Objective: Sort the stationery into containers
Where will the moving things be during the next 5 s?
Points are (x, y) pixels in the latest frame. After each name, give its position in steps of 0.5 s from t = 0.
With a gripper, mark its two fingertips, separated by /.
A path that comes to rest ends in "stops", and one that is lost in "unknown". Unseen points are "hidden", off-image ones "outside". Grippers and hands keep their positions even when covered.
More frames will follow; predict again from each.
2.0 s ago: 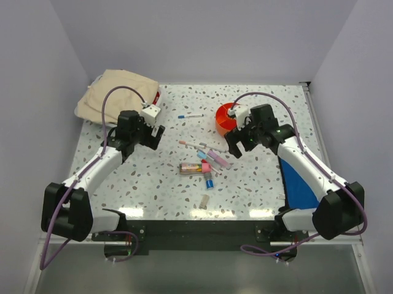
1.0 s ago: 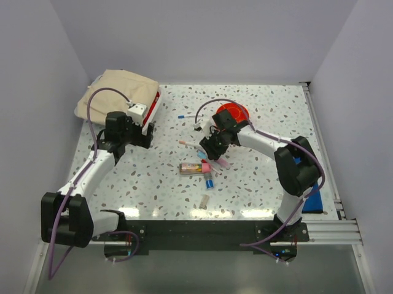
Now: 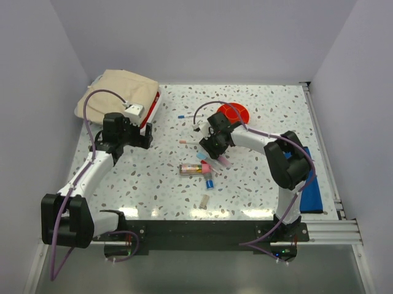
purple highlighter: (220, 159) (220, 159) (222, 158) (222, 158) (222, 158) (223, 160) (222, 106) (217, 102) (216, 105) (217, 108) (221, 111)
robot's left gripper: (133, 132)/(152, 138) (134, 132)/(153, 138) (134, 132)/(153, 138) (135, 134)/(153, 140) (135, 135)/(154, 141) (136, 136)/(154, 141) (144, 127)/(162, 135) (146, 124)/(163, 132) (145, 118)/(163, 127) stops
robot's right gripper: (212, 157)/(217, 151) (212, 157)/(219, 150) (214, 154)/(221, 147) (215, 155)/(220, 149) (213, 155)/(217, 149) (214, 155)/(216, 154) (216, 95)/(219, 93) (212, 95)/(215, 92) (210, 98)/(212, 96) (211, 101)/(214, 99) (208, 106)/(217, 98)

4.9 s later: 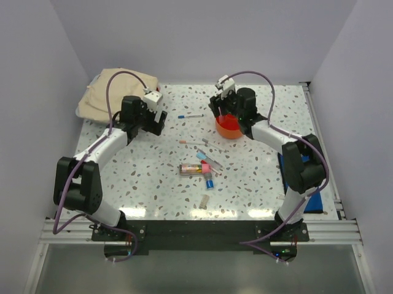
light blue highlighter: (209, 161) (209, 161) (209, 161) (209, 161) (209, 159) (209, 157) (202, 138) (212, 113) (218, 101) (216, 106) (217, 111)
robot's left gripper: (146, 117)/(164, 126) (139, 116)/(158, 124) (131, 125)/(150, 132) (129, 127)/(149, 133) (130, 128)/(150, 134) (131, 129)/(151, 135) (132, 126)/(152, 132) (135, 120)/(154, 125) (135, 117)/(154, 123) (136, 116)/(155, 122) (137, 113)/(155, 121)
robot's right gripper: (209, 104)/(220, 96) (195, 146)/(198, 138) (193, 157)/(195, 151) (197, 158)/(200, 151) (198, 158)/(201, 151) (200, 157)/(203, 150) (197, 142)/(199, 140) (200, 97)/(202, 94) (209, 88)/(212, 85) (207, 95)/(210, 93) (207, 103)/(212, 99)

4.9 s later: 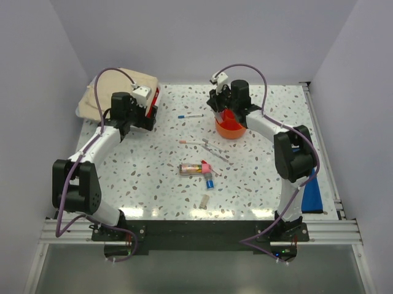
orange-capped white pen: (193, 143) (193, 143) (193, 143) (193, 143) (193, 142) (202, 117) (210, 92) (232, 81) (231, 94) (230, 95) (230, 89)
robot's left gripper: (137, 113)/(155, 121) (136, 111)/(155, 118) (134, 115)/(153, 123) (128, 124)/(148, 131) (126, 125)/(146, 132) (127, 127)/(147, 134) (133, 121)/(151, 129) (146, 110)/(163, 121) (148, 110)/(165, 121) stops
robot's right gripper: (208, 102)/(211, 99) (210, 100)/(218, 93) (203, 125)/(207, 116) (187, 138)/(189, 130) (186, 142)/(188, 134) (185, 142)/(185, 142) (195, 98)/(195, 97) (228, 82)/(228, 82) (227, 90)/(228, 90) (227, 91)/(227, 91) (228, 79)/(228, 79)

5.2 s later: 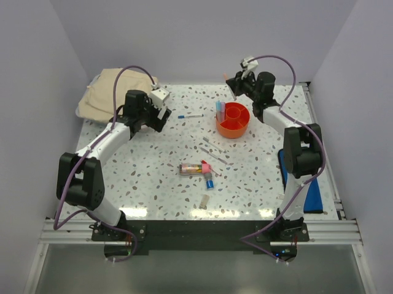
orange-capped white pen: (230, 87) (228, 96) (227, 100) (234, 93) hidden (243, 83) stops
robot's left gripper: (149, 110)/(166, 122) (150, 112)/(166, 124) (150, 115)/(166, 126) (151, 115)/(167, 126) (151, 115)/(167, 127) (153, 112)/(169, 124) (155, 109)/(171, 120) (166, 105)/(179, 118) (125, 105)/(147, 114) (117, 119)/(140, 126) (120, 120)/(142, 127)
robot's right gripper: (228, 81)/(228, 80) (227, 89)/(228, 89) (229, 93)/(234, 90) (227, 64)/(236, 57) (233, 94)/(246, 89) (244, 76)/(260, 71) (245, 78)/(262, 74) (236, 59)/(250, 47) (177, 109)/(181, 92) (184, 116)/(187, 99) (184, 120)/(185, 107)

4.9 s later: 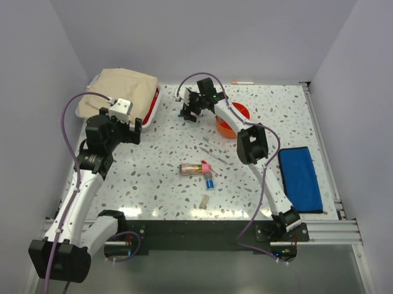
blue-capped white pen: (190, 116) (190, 116) hidden (190, 116) (191, 120) (193, 123) (195, 129) (196, 131) (196, 131) (196, 131) (199, 128)
robot's left gripper: (119, 120)/(141, 127) (122, 119)/(143, 126) (123, 119)/(145, 125) (126, 119)/(147, 125) (127, 116)/(148, 122) (130, 116)/(150, 122) (132, 117)/(151, 124) (133, 116)/(153, 123) (132, 110)/(152, 117) stops
robot's right gripper: (184, 119)/(186, 105) (184, 122)/(184, 113) (185, 125)/(185, 113) (188, 129)/(188, 114) (191, 132)/(190, 118) (194, 134)/(192, 122) (194, 135)/(193, 130) (194, 136)/(192, 130) (194, 136)/(192, 132) (194, 134)/(193, 133) (198, 132)/(198, 131)

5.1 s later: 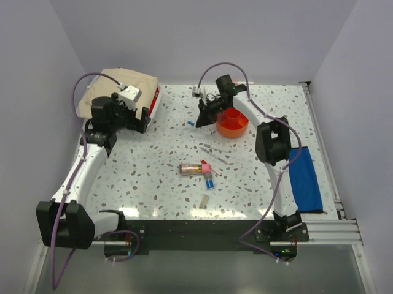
blue-capped white pen: (199, 127) (199, 90) (221, 94) (225, 97) (225, 97) (225, 97) (224, 98) (227, 99) (234, 100) (245, 105) (251, 113)
robot's left gripper: (131, 109)/(150, 118) (132, 109)/(151, 118) (139, 111)/(157, 121) (143, 110)/(160, 121) (148, 112)/(165, 123) (151, 114)/(168, 125) (152, 116)/(169, 126) (153, 116)/(170, 126) (154, 114)/(171, 123) (155, 115)/(172, 124) (156, 116)/(173, 125)
robot's right gripper: (196, 126)/(196, 125) (198, 84)/(198, 83) (235, 76)/(235, 76) (236, 79)/(241, 77) (233, 84)/(242, 84) (227, 87)/(235, 87) (217, 93)/(224, 92) (224, 93)/(228, 92) (231, 93)/(231, 93) (246, 103)/(247, 103) (249, 117)/(252, 116)

